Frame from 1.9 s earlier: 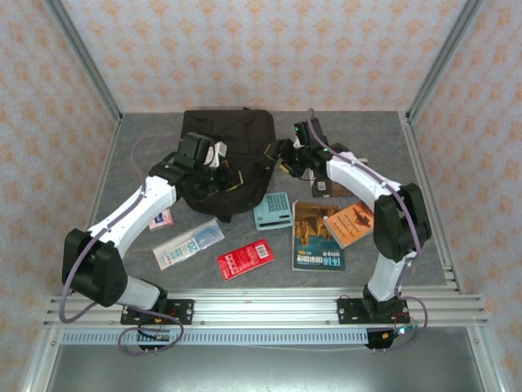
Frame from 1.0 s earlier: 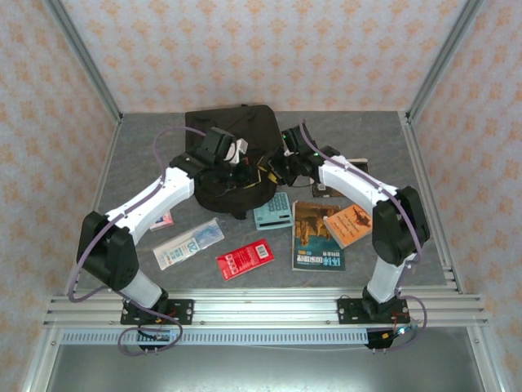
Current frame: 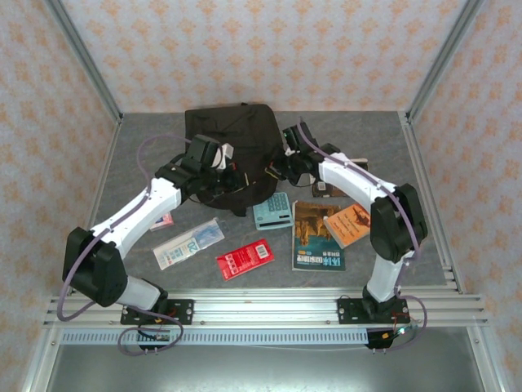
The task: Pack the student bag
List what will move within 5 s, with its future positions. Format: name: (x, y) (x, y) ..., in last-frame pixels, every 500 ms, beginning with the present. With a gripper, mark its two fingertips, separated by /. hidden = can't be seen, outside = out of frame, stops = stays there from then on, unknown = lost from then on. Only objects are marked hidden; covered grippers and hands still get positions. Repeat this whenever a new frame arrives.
black backpack: (233, 156) (241, 151) (244, 149) (251, 143) (256, 141) stops
left gripper: (248, 185)/(246, 187) (241, 183)/(239, 186) (245, 175)/(243, 177) (266, 162)/(264, 164) (281, 162)/(280, 164) (281, 169)/(280, 171) (279, 171)/(277, 173) (277, 172)/(275, 173) (275, 172)/(273, 174) (272, 172)/(271, 175) (258, 170)/(256, 171)
right gripper: (265, 169)/(267, 171) (279, 160)/(280, 162) (283, 150)/(290, 154) (286, 142)/(302, 157) (286, 148)/(301, 167) (287, 159)/(294, 167) (288, 162)/(292, 170) (286, 161)/(293, 178) (285, 163)/(291, 180) (288, 163)/(291, 172) (292, 162)/(294, 168)

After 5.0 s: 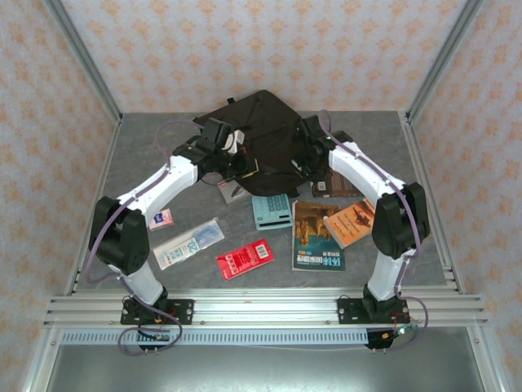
left gripper: (258, 170)/(256, 171) (244, 165)/(242, 167) (230, 160)/(229, 163) (231, 158)/(229, 160) (242, 154)/(231, 165) (245, 162)/(237, 169) (244, 171)/(243, 172) (243, 172)/(241, 173) (241, 173)/(240, 174) (241, 170)/(239, 171) (241, 165)/(239, 167)
right gripper: (292, 162)/(294, 168) (294, 161)/(297, 167) (296, 161)/(299, 165) (295, 163)/(298, 166) (289, 167)/(292, 170) (285, 169)/(290, 172) (280, 169)/(286, 174) (266, 170)/(271, 174) (253, 172)/(256, 174) (245, 170)/(247, 171) (246, 163)/(248, 165)

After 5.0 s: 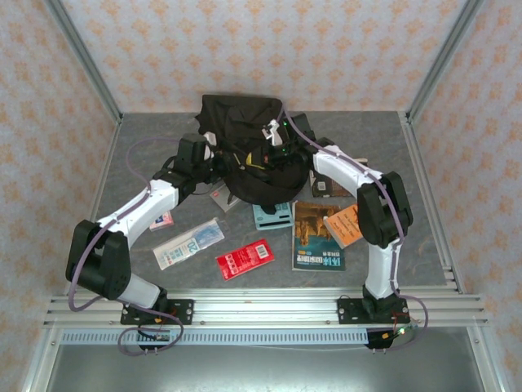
left gripper: (241, 165)/(239, 167) (250, 169)/(244, 176) (248, 173)/(243, 178) (246, 177)/(243, 180) (241, 180)/(240, 181) (234, 183)/(233, 185) (231, 177)/(227, 182) (243, 162)/(231, 171) (253, 151)/(239, 160) (254, 144)/(241, 153) (252, 146)/(240, 154)

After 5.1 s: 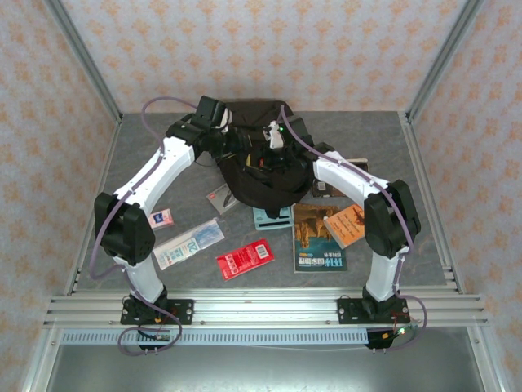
left gripper: (251, 147)/(240, 155) (251, 150)/(240, 157) (246, 154)/(242, 156) (239, 157)/(237, 158) (231, 159)/(229, 161) (221, 152)/(219, 153) (217, 146)/(215, 148) (230, 159)/(225, 165) (240, 160)/(230, 172) (242, 154)/(232, 171) (244, 154)/(234, 174)
right gripper: (247, 164)/(249, 166) (246, 164)/(247, 166) (245, 164)/(247, 165) (245, 167)/(247, 169) (245, 172)/(247, 174) (246, 173)/(248, 174) (245, 163)/(246, 165) (241, 154)/(242, 155) (236, 149)/(241, 155) stops

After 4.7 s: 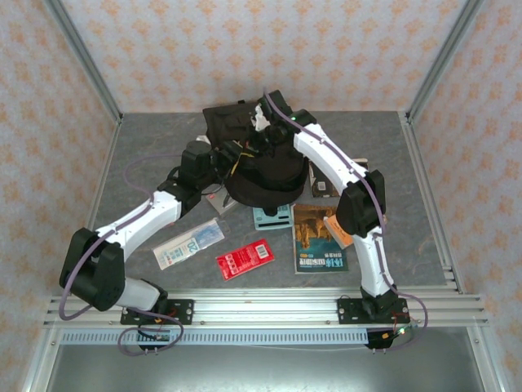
black backpack: (258, 154) (257, 154) (256, 154) (255, 153) (254, 153) (254, 153) (254, 151) (252, 152) (251, 154) (237, 141) (214, 130)
left gripper: (243, 153)/(232, 172) (245, 155)/(236, 174) (246, 155)/(238, 174) (244, 150)/(235, 169) (238, 143)/(228, 165) (238, 145)/(228, 165) (256, 123)/(242, 134) (271, 157)/(259, 164) (258, 168)/(254, 169) (224, 124)/(222, 125) (204, 104)/(201, 106)
right gripper: (235, 145)/(241, 154) (234, 147)/(239, 152) (234, 145)/(241, 149) (253, 142)/(267, 152) (283, 155)/(298, 180) (280, 142)/(283, 163) (281, 141)/(285, 149) (278, 145)/(282, 152) (275, 146)/(280, 154) (283, 121)/(298, 137) (278, 152)/(294, 162)

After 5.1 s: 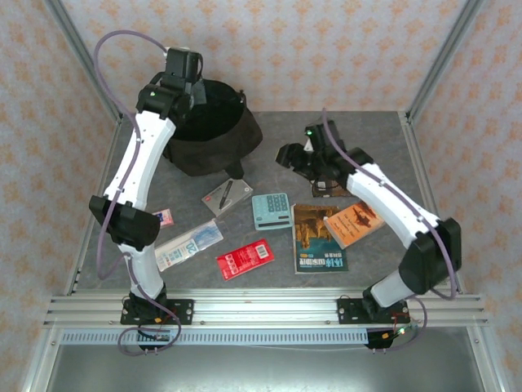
black backpack: (209, 127) (189, 126) (188, 127) (205, 138) (209, 137) (209, 137) (208, 137) (208, 136) (208, 136) (208, 136) (205, 140)
light blue calculator: (272, 211) (272, 211) (272, 211) (272, 211) (272, 211) (272, 211) (272, 208) (272, 207) (280, 198) (291, 186) (264, 160)
left gripper: (201, 102)/(198, 104) (184, 100)/(181, 101) (202, 107)/(200, 109) (216, 114)/(214, 115) (211, 112)/(209, 114) (211, 115)/(208, 117) (206, 117)/(204, 120) (206, 118)/(203, 120) (206, 117)/(203, 119) (206, 116)/(204, 118) (211, 110)/(208, 113)
right gripper: (277, 161)/(292, 169) (223, 156)/(237, 165) (229, 140)/(242, 147) (268, 153)/(279, 158) (264, 199)/(275, 206) (266, 219)/(272, 226) (269, 220)/(272, 226) (270, 218)/(273, 224) (280, 209)/(283, 215) (292, 198)/(294, 203) (271, 168)/(273, 173)

